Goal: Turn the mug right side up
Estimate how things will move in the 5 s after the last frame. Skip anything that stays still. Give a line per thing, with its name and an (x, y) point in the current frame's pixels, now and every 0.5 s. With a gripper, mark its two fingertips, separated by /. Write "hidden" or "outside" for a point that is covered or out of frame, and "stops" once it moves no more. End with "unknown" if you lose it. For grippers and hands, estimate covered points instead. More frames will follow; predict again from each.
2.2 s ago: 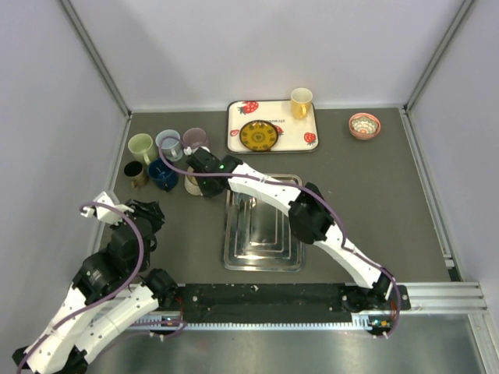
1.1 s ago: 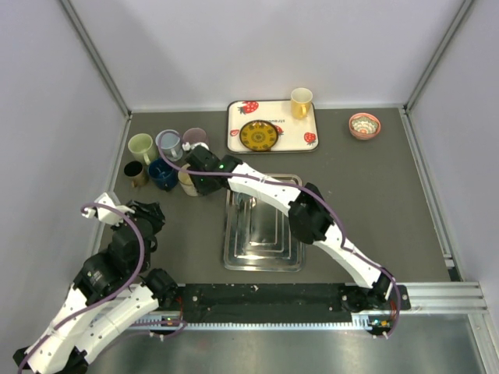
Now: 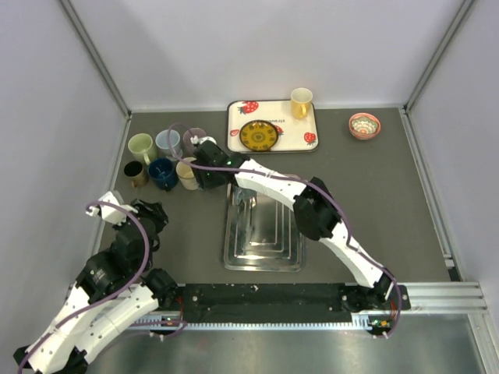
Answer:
grey-blue mug: (244, 185) (244, 185) (244, 185) (244, 185) (244, 185) (245, 184) (245, 180) (250, 170) (256, 170) (254, 170) (256, 177)
robot's left gripper: (148, 210)/(159, 202) (162, 202)/(188, 197) (217, 194)/(242, 203) (227, 191)/(246, 198) (232, 188)/(245, 193) (238, 193)/(240, 194) (236, 189)/(240, 190) (248, 189)/(251, 189) (256, 187)/(257, 188) (256, 189)/(256, 189) (257, 197)/(257, 198)
robot's right gripper: (200, 189)/(212, 184) (217, 172)/(232, 166) (287, 189)/(304, 182) (307, 201)/(322, 196) (313, 197)/(328, 193) (314, 197)/(329, 193) (310, 197)/(325, 194) (290, 210)/(302, 206) (279, 222)/(285, 216) (268, 213)/(271, 207) (259, 202)/(261, 199)

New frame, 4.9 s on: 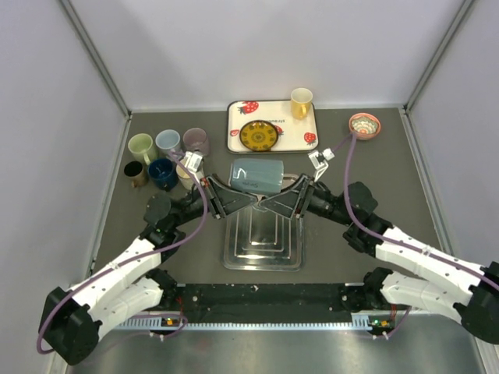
grey-blue mug: (257, 177) (255, 175) (252, 173) (255, 159) (236, 165) (202, 192) (182, 200) stops
robot's left gripper: (257, 197)/(257, 197) (256, 195)/(256, 196) (255, 194)/(255, 195) (237, 188)/(242, 192) (170, 197)/(180, 188) (140, 216)/(149, 203) (135, 220)/(143, 208) (137, 223)/(145, 212) (137, 224)/(145, 213) (138, 225)/(146, 214) (136, 227)/(152, 209)
robot's right gripper: (260, 201)/(262, 198) (254, 205)/(254, 203) (254, 203)/(254, 203) (263, 197)/(264, 196) (245, 195)/(247, 194) (219, 213)/(221, 211) (200, 217)/(201, 216) (206, 218)/(207, 217) (205, 219)/(206, 217) (198, 217)/(203, 211) (204, 205)/(214, 195)

